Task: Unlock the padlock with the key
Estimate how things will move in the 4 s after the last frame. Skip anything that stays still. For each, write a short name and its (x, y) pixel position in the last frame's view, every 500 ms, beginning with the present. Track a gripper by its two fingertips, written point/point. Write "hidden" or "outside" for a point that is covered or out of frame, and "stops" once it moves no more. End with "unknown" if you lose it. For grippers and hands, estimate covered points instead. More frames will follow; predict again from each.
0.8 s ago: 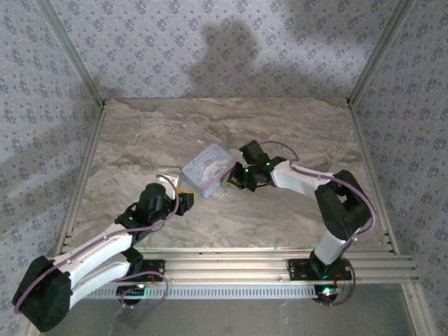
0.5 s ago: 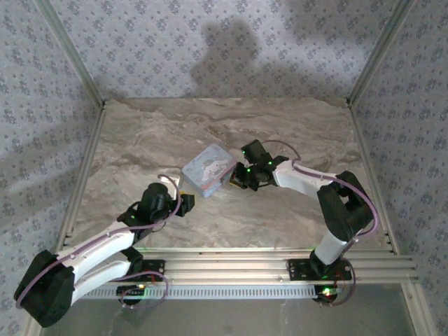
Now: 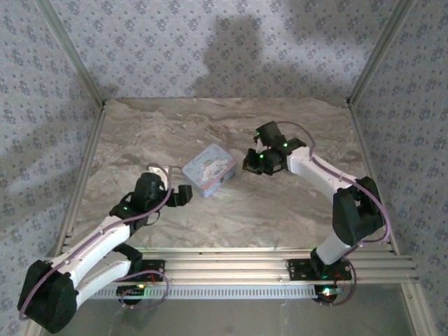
small blue padlock: (248, 164) (255, 166) stops
robot's left gripper: (167, 188)/(189, 188) (163, 189)/(185, 188) (154, 172)/(178, 171) (143, 159)/(169, 164) (131, 166)/(156, 166) (130, 164)/(155, 164) stops
robot's right gripper: (245, 169)/(245, 169) (257, 166)/(263, 167) (271, 151)/(291, 151) (297, 173)/(323, 175) (305, 168)/(331, 171) (299, 167)/(324, 168) (303, 155)/(328, 158) stops

